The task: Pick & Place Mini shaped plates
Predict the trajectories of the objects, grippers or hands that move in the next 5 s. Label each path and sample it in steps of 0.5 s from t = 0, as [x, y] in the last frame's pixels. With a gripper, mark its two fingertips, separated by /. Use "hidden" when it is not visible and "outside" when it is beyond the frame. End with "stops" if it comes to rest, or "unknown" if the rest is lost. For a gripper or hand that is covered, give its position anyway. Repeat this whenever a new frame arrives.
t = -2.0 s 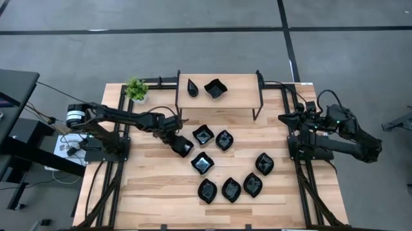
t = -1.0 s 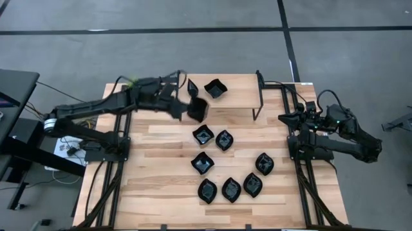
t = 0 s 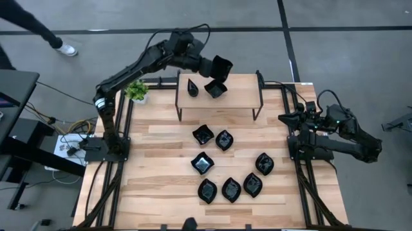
black square dish: [220, 69] [220, 79] [217, 80] [216, 82] [216, 84] [215, 87] stops
robot's left gripper: [215, 67]/[215, 67] [215, 79]/[215, 79] [212, 79]/[212, 79] [210, 80]/[210, 80] [210, 82]/[210, 82] [210, 84]/[210, 84] [209, 83]/[210, 84] [206, 83]/[208, 85] [191, 128]/[192, 130] [197, 131]/[199, 134] [197, 128]/[201, 132]

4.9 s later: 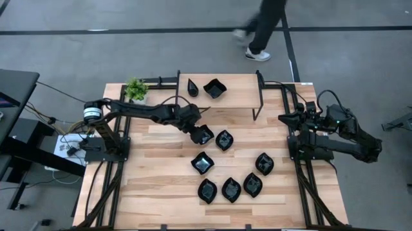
black square dish: [203, 135] [203, 135] [203, 135] [204, 135] [204, 135] [203, 133] [203, 133] [203, 136] [203, 139] [205, 133] [211, 107]
robot's left gripper: [197, 130]/[201, 134] [196, 128]/[200, 132] [196, 128]/[199, 132] [196, 129]/[199, 133] [197, 132]/[199, 135] [197, 132]/[197, 132] [193, 129]/[193, 129] [193, 135]/[193, 135] [197, 134]/[197, 134] [199, 132]/[199, 132] [200, 104]/[200, 104]

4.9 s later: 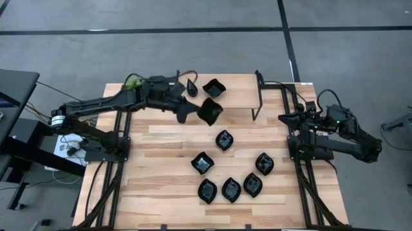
black square dish: [210, 112] [215, 90] [217, 80] [216, 81] [215, 83] [214, 84] [214, 86] stops
robot's left gripper: [201, 109]/[201, 109] [206, 86]/[206, 86] [207, 75]/[207, 75] [207, 77]/[207, 77] [206, 79]/[206, 79] [206, 81]/[206, 81] [205, 82]/[205, 82] [205, 82]/[206, 83] [199, 110]/[200, 112] [185, 144]/[187, 147] [194, 146]/[197, 152]

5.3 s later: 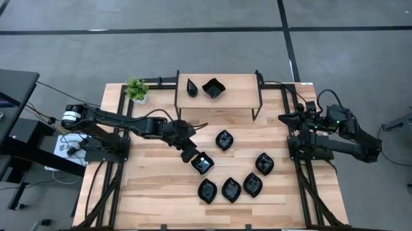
robot's left gripper: [197, 147]/[200, 153] [204, 146]/[206, 151] [193, 144]/[199, 148] [191, 145]/[197, 149] [194, 144]/[201, 148] [194, 151]/[201, 155] [197, 156]/[203, 160] [197, 156]/[203, 160] [196, 155]/[203, 159] [192, 157]/[199, 161] [194, 158]/[197, 160]

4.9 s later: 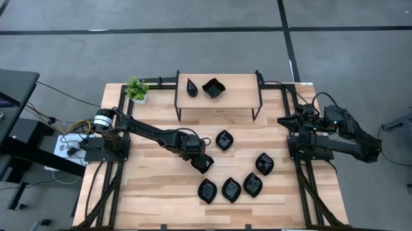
black square dish: [203, 163] [202, 163] [202, 162] [205, 115] [211, 71] [217, 71] [216, 78] [215, 81] [215, 82] stops
robot's left gripper: [193, 158]/[197, 160] [196, 159]/[196, 159] [197, 157]/[197, 157] [202, 121]/[202, 121] [206, 65]/[206, 65] [211, 67]/[211, 67] [210, 75]/[210, 75] [209, 77]/[209, 77] [210, 79]/[210, 79] stops

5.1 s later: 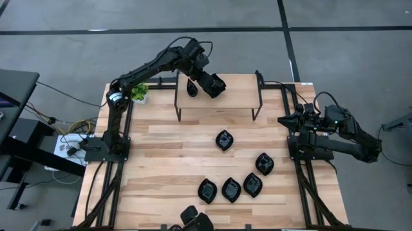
robot's left gripper: [208, 81]/[208, 81] [208, 83]/[208, 83] [208, 82]/[208, 83] [206, 79]/[208, 80] [212, 116]/[213, 118] [201, 144]/[202, 146] [180, 138]/[181, 140] [167, 135]/[167, 137] stops
robot's right gripper: [277, 121]/[277, 119] [277, 121]/[277, 119] [277, 121]/[277, 119] [277, 121]/[277, 119] [277, 121]/[277, 119] [277, 125]/[277, 123] [269, 131]/[268, 130] [267, 155]/[268, 155] [273, 172]/[275, 172] [274, 169]/[277, 169] [271, 168]/[275, 169]

